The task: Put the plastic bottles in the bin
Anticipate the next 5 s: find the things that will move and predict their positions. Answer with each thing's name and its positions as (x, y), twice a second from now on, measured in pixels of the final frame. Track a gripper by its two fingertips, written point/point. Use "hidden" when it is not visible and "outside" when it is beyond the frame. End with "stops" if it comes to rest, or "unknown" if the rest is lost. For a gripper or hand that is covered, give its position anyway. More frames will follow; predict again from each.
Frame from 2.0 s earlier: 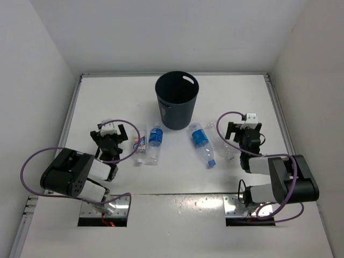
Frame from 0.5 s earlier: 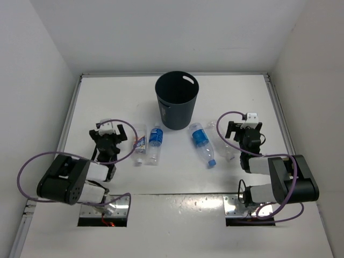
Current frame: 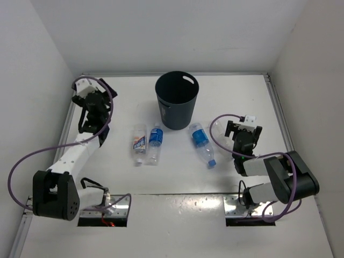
bottle with orange and blue label: (139, 145) (139, 145) (138, 130) (136, 112) (134, 90) (145, 61) (173, 68) (174, 81) (180, 101) (183, 98) (175, 101)
robot's left gripper: (90, 96)/(107, 85) (122, 125)/(139, 122) (129, 133)/(146, 132) (133, 135)/(144, 134) (123, 79)/(136, 74) (127, 43)/(140, 36) (164, 60)/(177, 58) (163, 68)/(181, 66) (150, 59)/(171, 58) (136, 94)/(156, 97) (145, 124)/(162, 129)

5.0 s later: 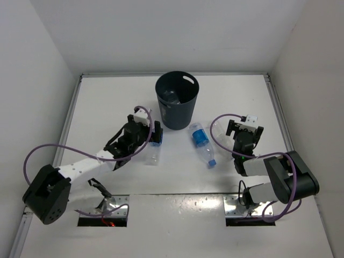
blue-label bottle with white cap: (154, 145) (154, 145) (153, 144) (152, 141) (134, 97) (145, 61) (176, 68) (179, 82) (179, 92) stops
robot's left gripper: (145, 124)/(162, 129) (147, 134)/(163, 139) (148, 140)/(160, 143) (150, 136)/(159, 138) (129, 100)/(139, 98) (138, 55)/(150, 53) (171, 65)/(182, 67) (172, 80)/(185, 83) (153, 80)/(173, 84) (110, 116)/(130, 112) (112, 131)/(131, 125)

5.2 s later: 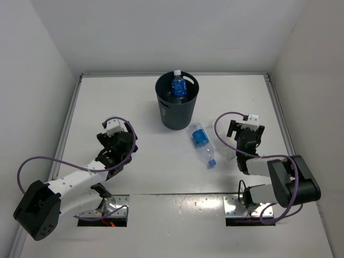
clear unlabelled bottle: (221, 140) (221, 140) (222, 141) (227, 126) (234, 86) (184, 78) (179, 83) (182, 87) (189, 87) (192, 86) (192, 86)
robot's right gripper: (234, 125)/(253, 128) (222, 102)/(242, 107) (212, 136)/(229, 138) (215, 135)/(226, 137) (227, 78)/(239, 81) (170, 73)/(182, 71) (170, 74)/(183, 72) (173, 72)/(194, 69) (226, 48)/(248, 54) (208, 123)/(225, 125) (196, 134)/(211, 135)

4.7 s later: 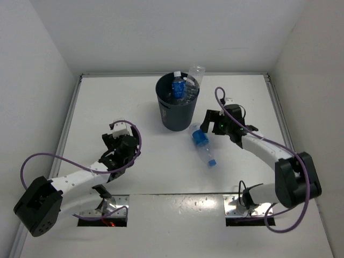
blue-label bottle with blue cap: (203, 144) (202, 144) (218, 138) (222, 87) (192, 74) (174, 76) (173, 88) (175, 97) stops
robot's right gripper: (201, 127)/(218, 128) (195, 131)/(207, 133) (212, 129)/(220, 132) (228, 71)/(238, 76) (181, 48)/(196, 45) (164, 59)/(176, 52) (165, 83)/(175, 77) (158, 83)/(177, 74) (170, 46)/(195, 41) (220, 100)/(241, 104) (219, 138)/(239, 144)

